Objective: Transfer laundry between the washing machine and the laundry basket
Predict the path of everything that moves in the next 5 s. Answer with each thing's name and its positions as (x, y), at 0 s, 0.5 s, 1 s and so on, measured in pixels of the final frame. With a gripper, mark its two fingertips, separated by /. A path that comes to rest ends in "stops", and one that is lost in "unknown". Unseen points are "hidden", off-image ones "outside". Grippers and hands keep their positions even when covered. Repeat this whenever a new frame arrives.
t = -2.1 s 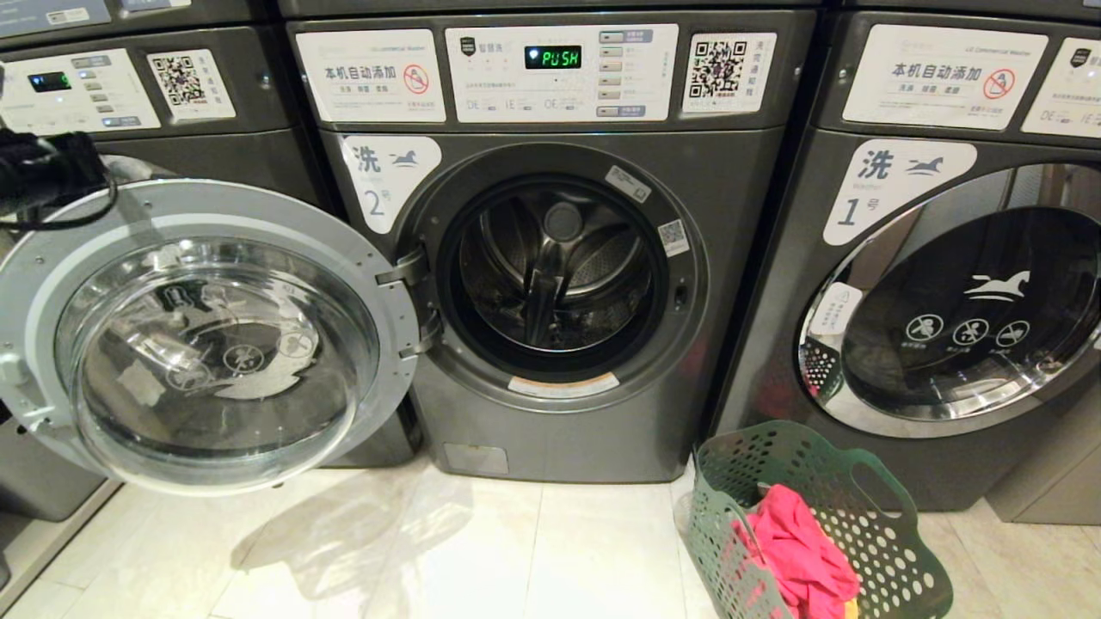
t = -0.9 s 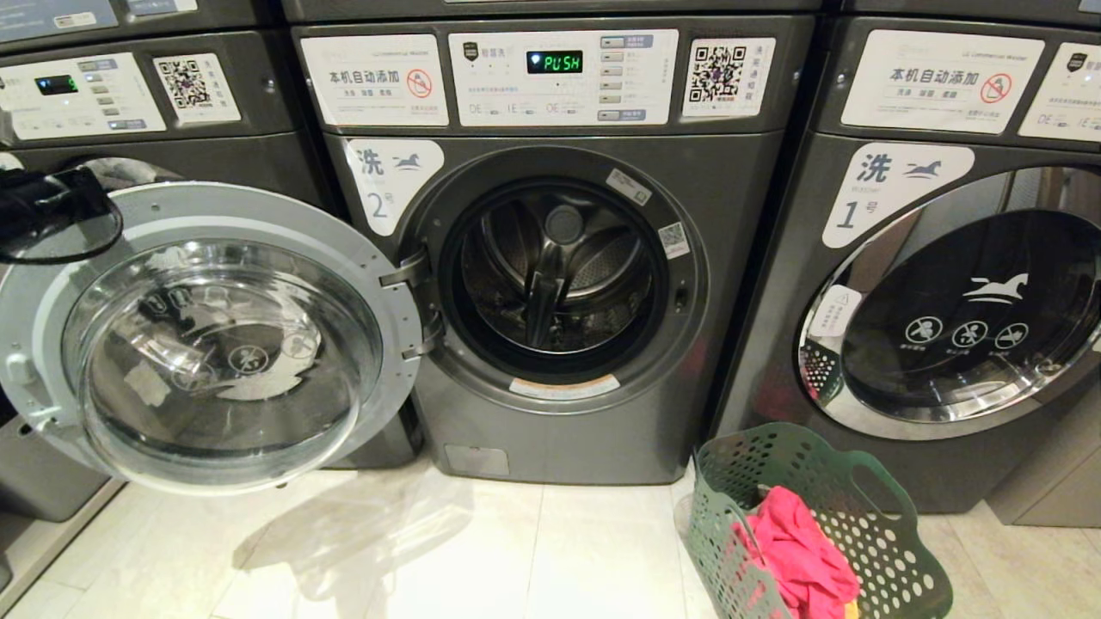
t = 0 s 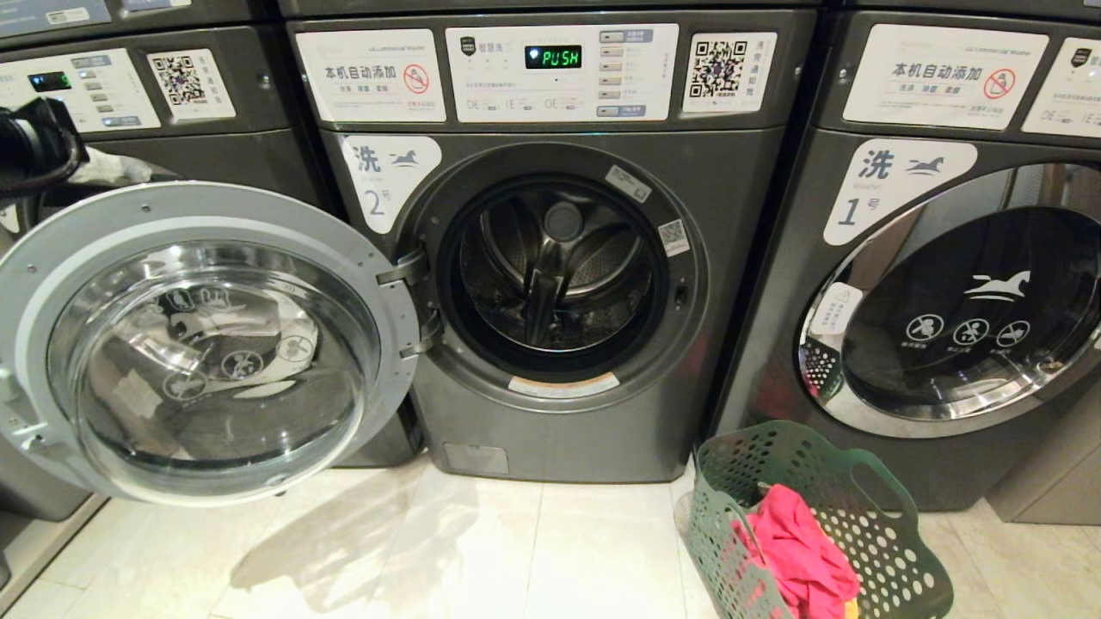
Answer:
round glass washing machine door: (198, 340) (206, 332) (206, 332) (206, 332) (206, 332) (206, 332) (206, 332) (205, 335) (170, 380) stops
left gripper: (172, 175)/(162, 186) (178, 182)/(168, 194) (169, 169)/(158, 181) (117, 104)/(103, 116) outside (59, 26)/(52, 36) (64, 32)/(57, 42) (65, 37)/(58, 48) (64, 40)/(57, 50) outside outside

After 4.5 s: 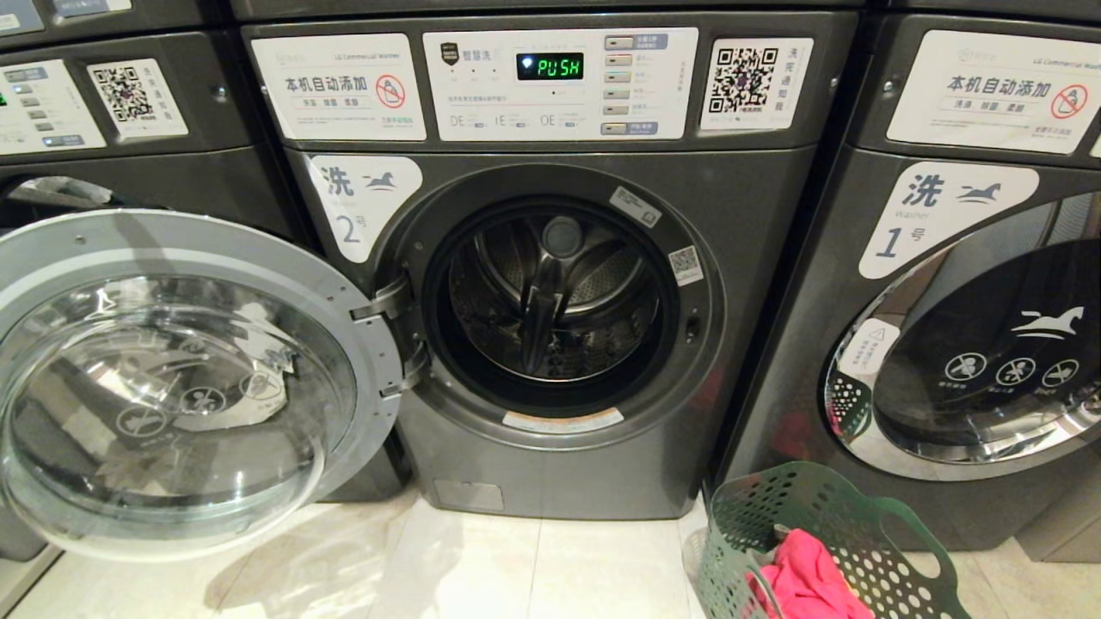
round glass washing machine door: (170, 380) (170, 380) (170, 382) (165, 393) (165, 410) (167, 425) (165, 419) (182, 427) (310, 386) (438, 345) (549, 310)
left gripper: outside outside (109, 196)/(99, 207) (76, 212)/(66, 225) (84, 228)/(75, 241) (110, 218)/(101, 229) (85, 227)/(75, 239) (109, 246)/(98, 258) (191, 189)/(180, 203) (273, 132)/(262, 148) (302, 88)/(291, 105)

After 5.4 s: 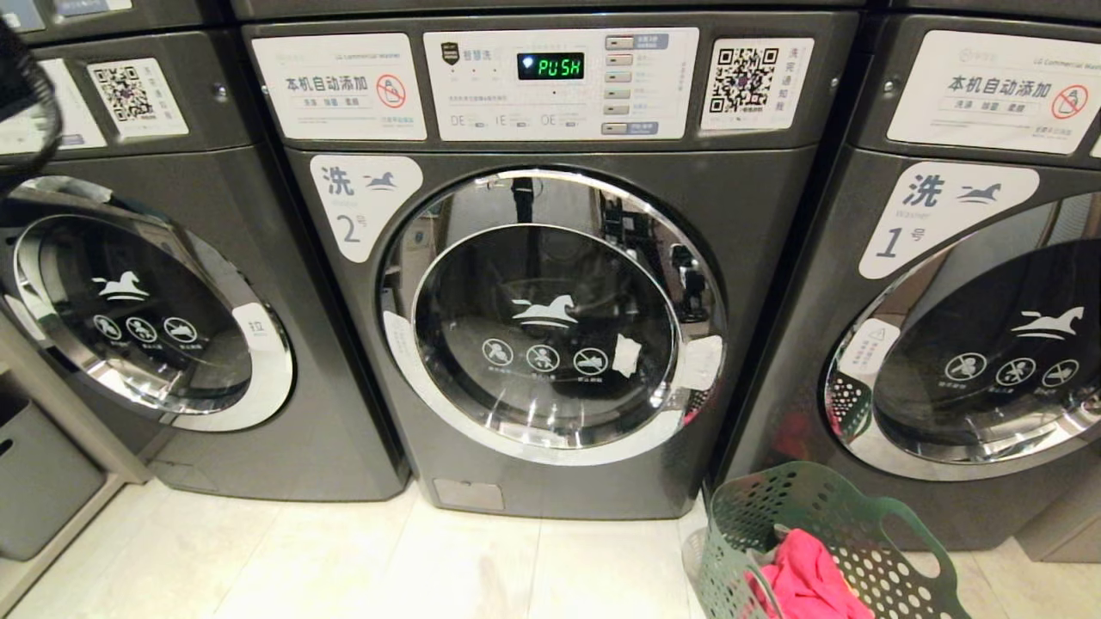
round glass washing machine door: (552, 316) (551, 345) (512, 400) (495, 421) (506, 405) (523, 388) (544, 345) (550, 310) stops
left gripper: (45, 120)/(34, 138) outside outside (281, 249)/(267, 262) (289, 251)/(275, 264) (278, 242)/(264, 255) (212, 249)/(200, 261) (120, 268)/(111, 279) (88, 273)/(77, 285) stops
right gripper: outside (874, 463)/(1063, 337) (641, 501)/(715, 445) (519, 509)/(527, 495) (552, 480)/(559, 468) (593, 449)/(602, 438) (639, 395)/(645, 384) (669, 345)/(672, 334) (674, 344)/(677, 333) (680, 357)/(683, 345) (685, 359)/(688, 346)

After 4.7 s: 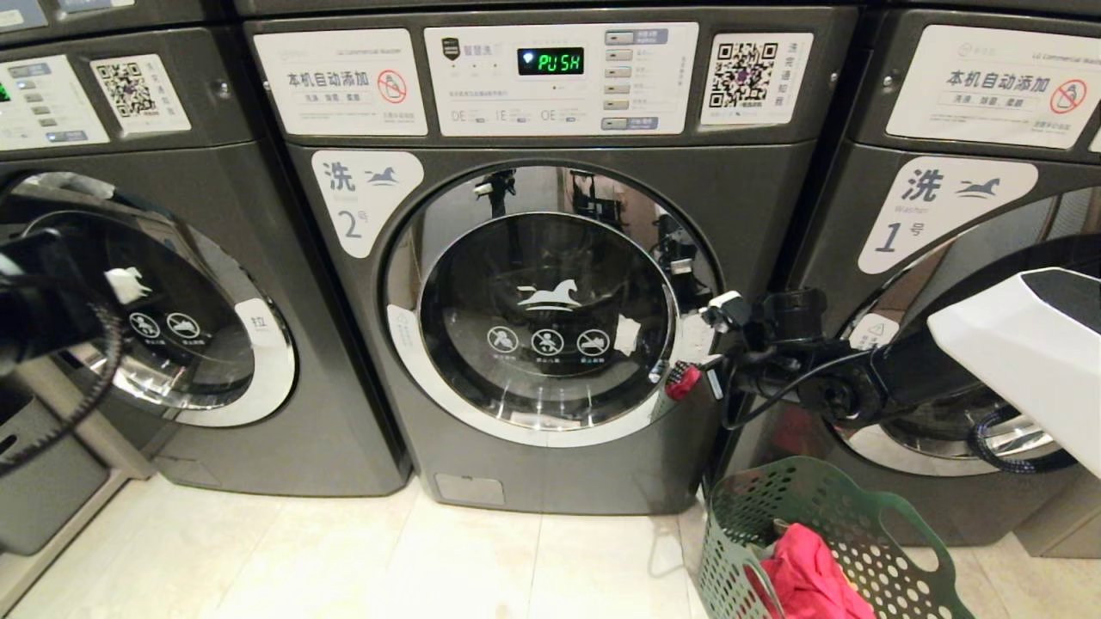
left gripper: (107, 279)/(95, 291) (82, 280)/(72, 292) outside outside outside outside outside outside outside outside outside
right gripper: (683, 363)/(686, 351) (686, 355)/(690, 343) (679, 342)/(682, 330) (730, 361)/(736, 349) (790, 385)/(798, 372) (838, 404)/(848, 390) outside outside outside outside outside

